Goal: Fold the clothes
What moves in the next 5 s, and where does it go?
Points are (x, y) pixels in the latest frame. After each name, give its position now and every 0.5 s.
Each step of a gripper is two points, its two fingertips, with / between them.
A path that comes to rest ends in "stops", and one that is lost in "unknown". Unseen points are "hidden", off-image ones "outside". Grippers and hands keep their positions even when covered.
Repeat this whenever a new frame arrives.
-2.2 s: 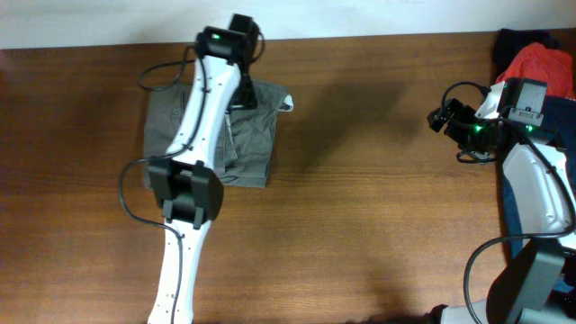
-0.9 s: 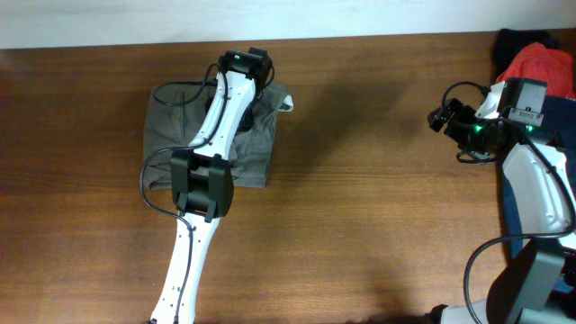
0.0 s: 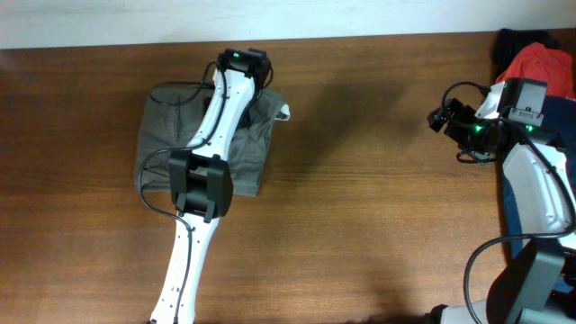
folded grey shorts: (208, 140) (210, 137) (239, 135) (241, 135) (243, 135) (247, 136) (251, 136) (254, 137) (257, 138) (261, 138) (262, 139)
robot's left gripper: (214, 131)/(215, 131) (210, 111)/(211, 111) (234, 107)/(234, 107) (232, 105)/(232, 105) (236, 105)/(237, 105) (239, 104)/(239, 104) (245, 105)/(246, 106) (281, 119)/(281, 119) (287, 121)/(287, 121) (273, 126)/(301, 132) (242, 108)/(272, 110)
robot's right gripper: (430, 116)/(460, 140) (430, 116)/(460, 140) (430, 116)/(460, 140) (430, 116)/(460, 140) (413, 109)/(434, 128) (321, 129)/(321, 129) (307, 142)/(308, 143) (307, 141)/(307, 141) (315, 137)/(316, 138) (330, 126)/(336, 133) (350, 106)/(361, 115)

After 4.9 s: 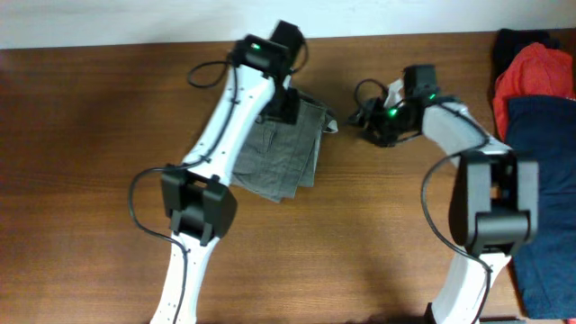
folded grey shorts: (262, 139) (262, 139) (262, 139) (262, 139) (237, 124) (183, 106) (139, 99) (120, 97) stops
robot's left gripper: (257, 113)/(287, 118) (214, 106)/(217, 105) (253, 117)/(253, 117) (258, 126)/(258, 126) (225, 109)/(225, 109) (156, 97)/(156, 97) (88, 85)/(90, 84) (104, 76)/(109, 74) (91, 91)/(91, 91) (108, 139)/(108, 139) (105, 145)/(105, 145)
robot's right gripper: (347, 118)/(359, 130) (290, 118)/(290, 118) (317, 100)/(349, 110) (358, 93)/(389, 109) stops

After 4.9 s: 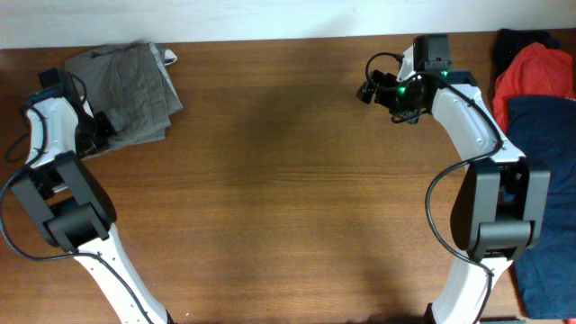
robot's left gripper: (107, 147)/(107, 147) (85, 145)/(85, 145) (83, 147)/(83, 147) (74, 135)/(102, 118) (144, 109)/(186, 113) (224, 173)/(276, 209) (229, 162)/(278, 190) (153, 172)/(205, 173) (135, 191)/(187, 186) (143, 204)/(193, 203) (150, 204)/(200, 208)

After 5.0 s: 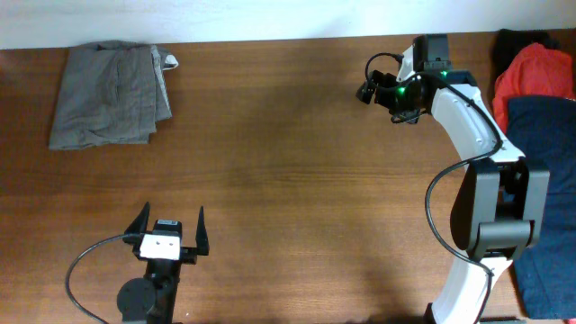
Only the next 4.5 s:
robot's right gripper: (358, 93)/(389, 109) (358, 93)/(389, 109) (364, 93)/(397, 108) (378, 107)/(420, 114) (411, 94)/(464, 102) (427, 167)/(474, 179) (422, 189)/(466, 197) (418, 191)/(463, 196) stops

